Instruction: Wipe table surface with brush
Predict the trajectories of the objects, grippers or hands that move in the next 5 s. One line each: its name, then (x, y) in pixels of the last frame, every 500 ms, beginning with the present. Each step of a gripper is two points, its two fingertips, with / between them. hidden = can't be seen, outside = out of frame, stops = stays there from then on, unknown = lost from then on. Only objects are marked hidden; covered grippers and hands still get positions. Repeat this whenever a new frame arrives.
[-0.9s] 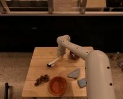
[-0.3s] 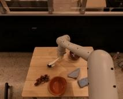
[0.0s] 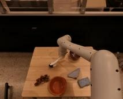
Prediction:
white brush with black tip: (58, 60) (58, 61) (56, 62) (58, 61) (58, 59) (56, 58) (54, 60) (56, 61) (58, 58) (56, 58) (52, 62)
robot's right gripper: (60, 58)/(60, 58) (61, 58)/(60, 58) (59, 59)/(58, 58) (60, 59)/(60, 59) (61, 57)/(61, 56) (58, 55)/(58, 55) (55, 59)/(54, 58) (60, 59)/(59, 59) (61, 56)/(61, 56) (58, 56)/(57, 55) (54, 59)/(54, 59)

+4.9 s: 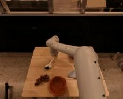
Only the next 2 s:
white brush with black tip: (52, 61) (55, 62) (57, 59) (55, 58) (52, 60)
robot's right gripper: (54, 58)/(53, 58) (57, 60)/(57, 59) (60, 57)/(59, 57) (57, 55)/(56, 55) (54, 57)/(54, 56)

